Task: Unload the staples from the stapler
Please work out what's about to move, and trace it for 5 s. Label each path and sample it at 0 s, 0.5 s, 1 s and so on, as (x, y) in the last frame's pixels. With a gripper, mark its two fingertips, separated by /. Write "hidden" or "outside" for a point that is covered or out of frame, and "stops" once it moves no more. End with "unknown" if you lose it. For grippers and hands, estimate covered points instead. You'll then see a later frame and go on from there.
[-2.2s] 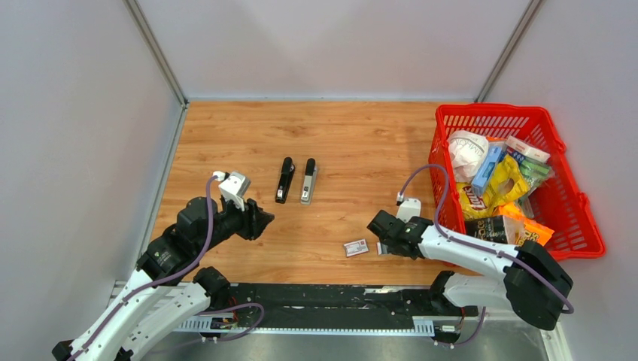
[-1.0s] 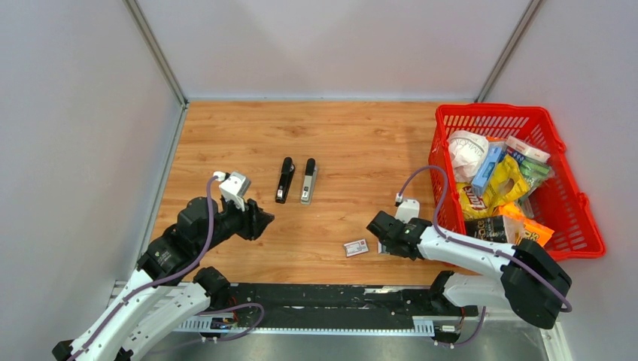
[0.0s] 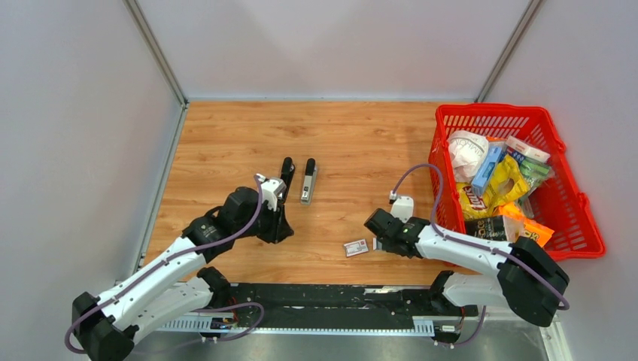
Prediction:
inner tray with staples: (383, 243) (379, 241) (377, 242) (375, 243) (373, 246) (372, 248) (372, 248) (368, 248) (364, 247) (358, 249) (356, 251)
robot's left gripper: (288, 229)/(292, 231) (305, 235)/(305, 235) (317, 244)/(317, 244) (324, 248)/(324, 248) (326, 249)/(326, 249) (330, 250)/(330, 250) (333, 250)/(333, 250) stops
robot's right gripper: (393, 243)/(393, 243) (389, 241)/(389, 241) (387, 240)/(387, 240) (385, 241)/(385, 241) (383, 244)/(383, 244) (382, 246)/(382, 246) (382, 246)/(382, 246) (379, 245)/(379, 245) (372, 245)/(372, 245) (364, 245)/(364, 245) (368, 249)/(370, 249)

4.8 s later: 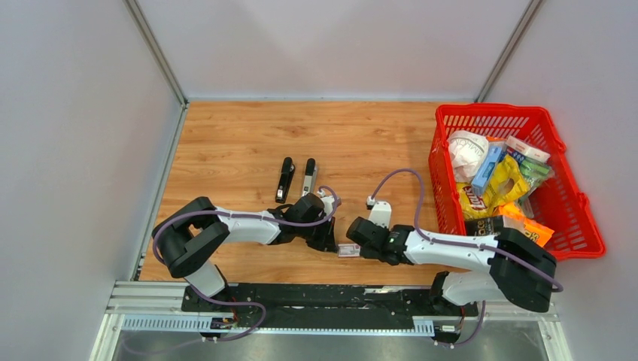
robot's right gripper: (364, 248)/(366, 248) (370, 250)/(376, 250) (374, 246)/(380, 247) (377, 247)/(379, 248) (373, 248)/(375, 248) (371, 248)/(372, 248) stops

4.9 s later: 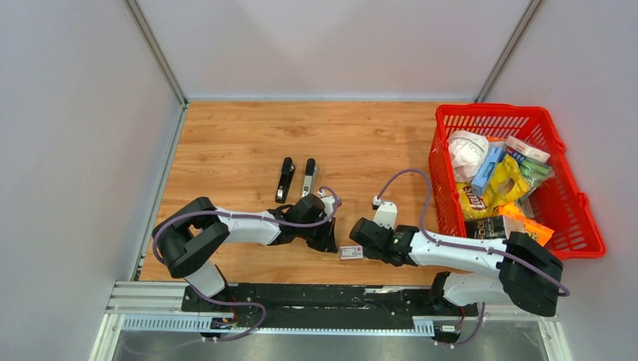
robot's left gripper: (336, 251)/(336, 251) (336, 251)/(336, 251) (336, 251)/(336, 251) (337, 251)/(337, 251) (338, 251)/(338, 251) (338, 251)/(338, 251) (338, 252)/(338, 252) (338, 252)/(338, 252) (338, 252)/(338, 252) (338, 251)/(338, 251) (322, 233)/(329, 236)
robot's right gripper: (369, 248)/(370, 248) (367, 248)/(368, 248) (372, 248)/(374, 248) (370, 250)/(372, 250) (367, 249)/(368, 249) (372, 248)/(374, 248) (370, 249)/(371, 249) (364, 247)/(365, 247) (362, 248)/(363, 248) (365, 245)/(373, 245) (363, 228)/(386, 228)

